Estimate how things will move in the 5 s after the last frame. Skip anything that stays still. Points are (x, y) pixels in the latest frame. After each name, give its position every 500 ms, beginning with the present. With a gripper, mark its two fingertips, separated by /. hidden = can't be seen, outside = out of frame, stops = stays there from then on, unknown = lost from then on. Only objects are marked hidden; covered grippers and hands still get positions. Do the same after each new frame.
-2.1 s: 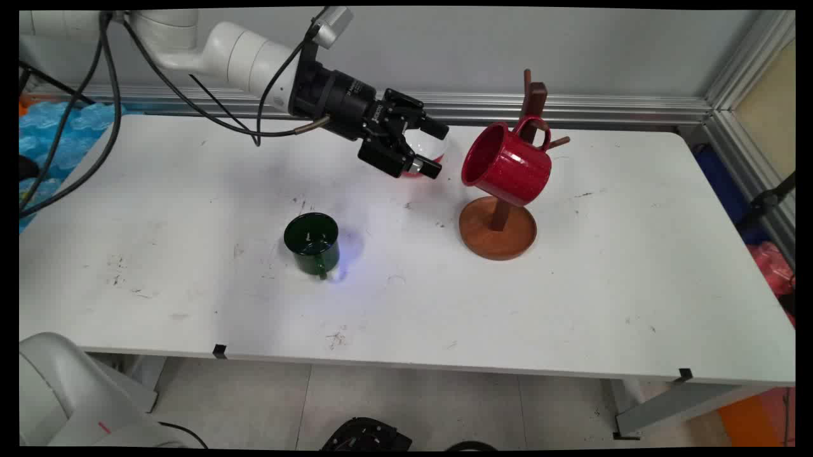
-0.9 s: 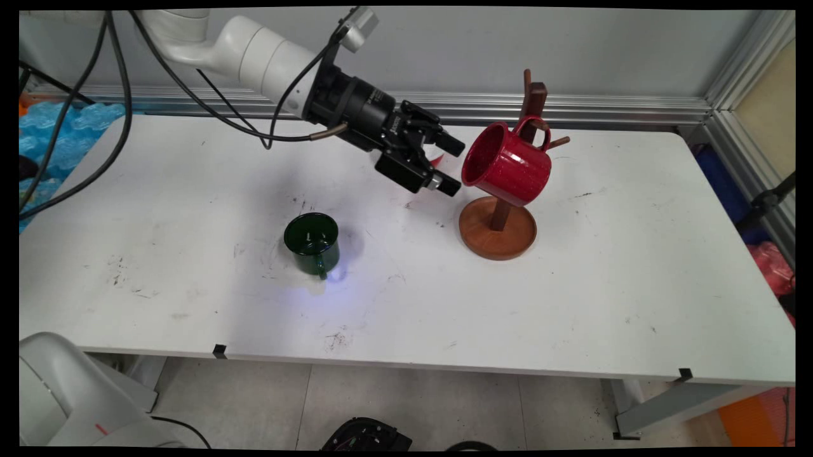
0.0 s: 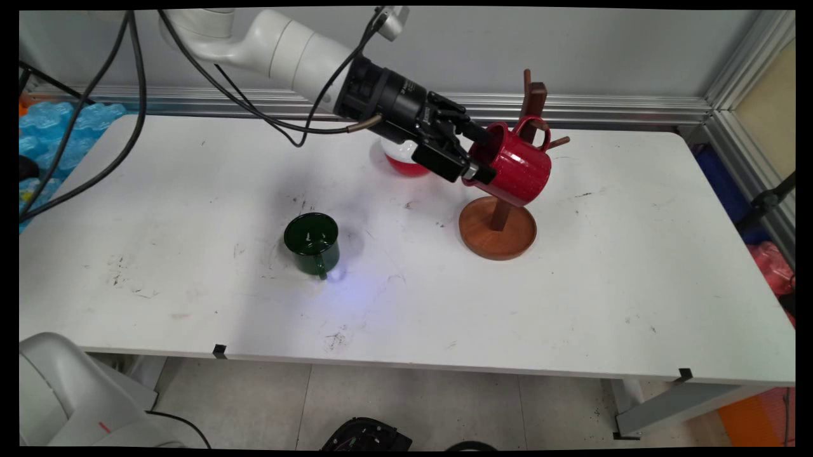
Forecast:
red mug: (508, 163) (508, 163) (508, 163) (512, 156) (513, 154) (515, 152) (517, 154) (518, 159) (512, 162) (492, 161) (466, 159)
black robot gripper: (492, 176)/(494, 140) (500, 180)/(501, 142) (506, 179)/(504, 147) (506, 169)/(503, 161) (507, 166)/(504, 159) (508, 164)/(505, 157) (509, 167)/(507, 159) (508, 173)/(506, 165) (501, 175)/(499, 167) (481, 174)/(480, 166) (452, 173)/(452, 165)

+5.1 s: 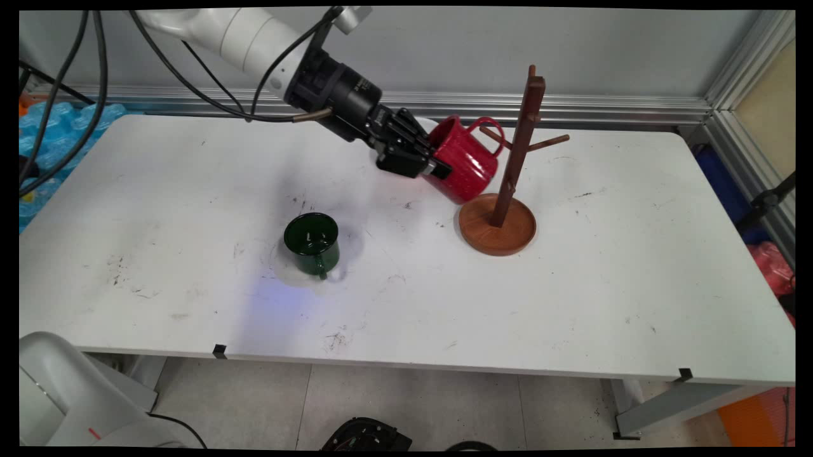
red mug: (462, 159) (438, 158) (420, 159) (405, 159) (392, 159) (382, 160) (371, 161) (360, 164) (353, 166) (348, 170) (344, 174)
black robot gripper: (448, 173)/(448, 165) (422, 170)/(423, 163) (405, 172)/(406, 165) (389, 173)/(391, 166) (375, 173)/(378, 166) (365, 175)/(368, 168) (354, 177)/(357, 170) (344, 179)/(347, 173) (337, 182)/(339, 175) (331, 185)/(334, 179) (328, 189)/(330, 183)

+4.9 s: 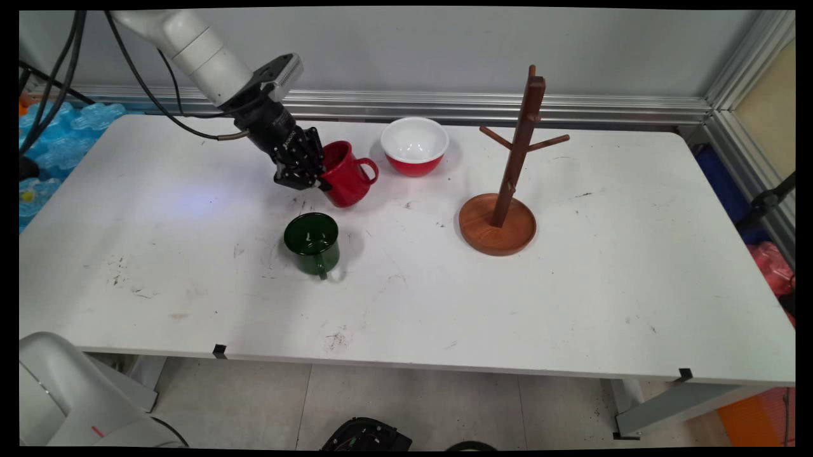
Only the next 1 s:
black robot gripper: (328, 189)/(330, 183) (326, 191)/(329, 184) (318, 202)/(329, 176)

